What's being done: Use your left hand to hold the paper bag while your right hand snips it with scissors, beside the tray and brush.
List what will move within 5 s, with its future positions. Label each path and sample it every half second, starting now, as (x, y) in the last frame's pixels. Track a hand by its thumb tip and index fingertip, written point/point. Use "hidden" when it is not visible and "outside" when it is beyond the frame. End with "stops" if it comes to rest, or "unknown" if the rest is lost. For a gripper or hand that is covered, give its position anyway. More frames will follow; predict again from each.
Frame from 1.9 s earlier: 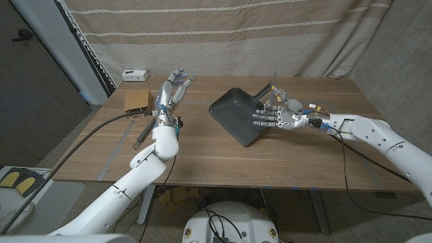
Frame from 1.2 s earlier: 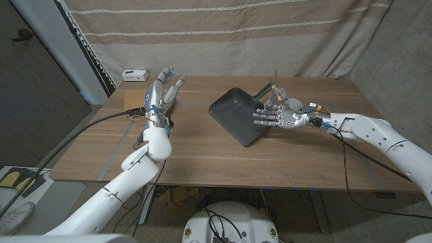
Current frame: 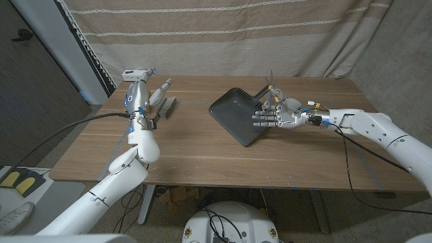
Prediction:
grey and orange scissors: (270, 90) (265, 95) (261, 99) (259, 101) (258, 102) stops
left robot hand: (171, 80)/(155, 71) (169, 81)/(153, 72) (169, 82)/(154, 74) (171, 84)/(155, 75) (169, 85)/(153, 76) (165, 88)/(149, 80) (162, 89)/(146, 80) (159, 90)/(143, 80) (156, 91)/(140, 80) (155, 94)/(139, 79) (152, 97)/(137, 80)
right robot hand: (271, 90)/(263, 106) (267, 94)/(260, 111) (263, 99)/(257, 116) (260, 101)/(257, 119) (259, 102)/(255, 121) stops

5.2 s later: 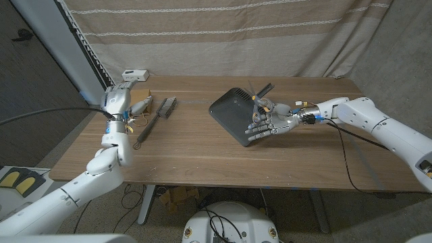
left robot hand: (151, 98)/(136, 80) (148, 100)/(134, 82) (145, 102)/(132, 84) (145, 106)/(133, 87) (145, 107)/(133, 88) (145, 108)/(134, 89) (145, 109)/(134, 90) (145, 109)/(134, 91) stops

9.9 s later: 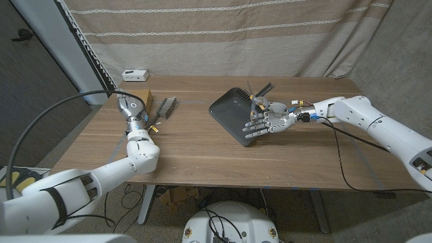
brown paper bag: (138, 102) (138, 102) (138, 102) (138, 102) (138, 102) (138, 101) (138, 100) (138, 99) (144, 98) (148, 96) (150, 93)
left robot hand: (142, 111)/(134, 99) (142, 111)/(134, 99) (142, 111)/(134, 100) (142, 111)/(135, 101) (141, 110)/(135, 102) (141, 110)/(136, 103) (140, 109)/(136, 103) (140, 107)/(136, 103) (143, 106)/(140, 101) (146, 102)/(143, 97) (146, 99)/(143, 94)

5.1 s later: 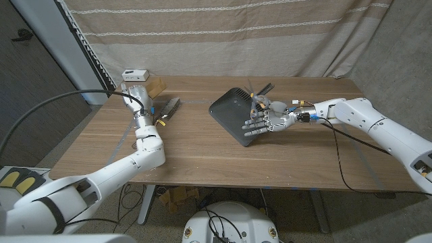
brown paper bag: (151, 92) (156, 86) (161, 80) (166, 76) (169, 74) (172, 73) (175, 71) (177, 70) (180, 68) (182, 64) (185, 63)
left robot hand: (146, 99)/(143, 94) (150, 93)/(146, 88) (153, 87)/(149, 83) (157, 84)/(152, 79) (159, 83)/(155, 78) (162, 82)/(157, 78) (165, 82)/(160, 78) (168, 83)/(162, 80) (170, 82)/(165, 80) (173, 80)/(169, 78) (176, 80)/(174, 78)

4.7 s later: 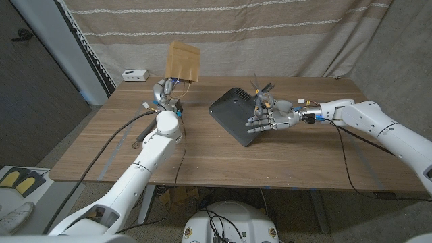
brown paper bag: (183, 63) (187, 63) (191, 65) (194, 67) (196, 68) (198, 69) (199, 70) (203, 71) (206, 70) (210, 69) (214, 69)
grey and orange scissors: (258, 95) (258, 95) (257, 96) (257, 96) (255, 97) (253, 97) (251, 97) (249, 98) (246, 97) (244, 97) (243, 97)
left robot hand: (173, 80)/(171, 77) (178, 81)/(176, 78) (183, 83)/(185, 81) (187, 85)/(191, 83) (189, 86)/(194, 84) (191, 87)/(196, 85) (193, 89)/(199, 87) (197, 90)/(202, 87) (200, 89)/(205, 87) (204, 89)/(209, 86) (207, 88)/(213, 86)
right robot hand: (259, 95)/(255, 113) (259, 95)/(255, 113) (259, 96)/(255, 114) (258, 98)/(255, 117) (256, 99)/(254, 118) (254, 100)/(252, 118) (252, 100)/(251, 118) (250, 101)/(250, 119) (248, 100)/(249, 119) stops

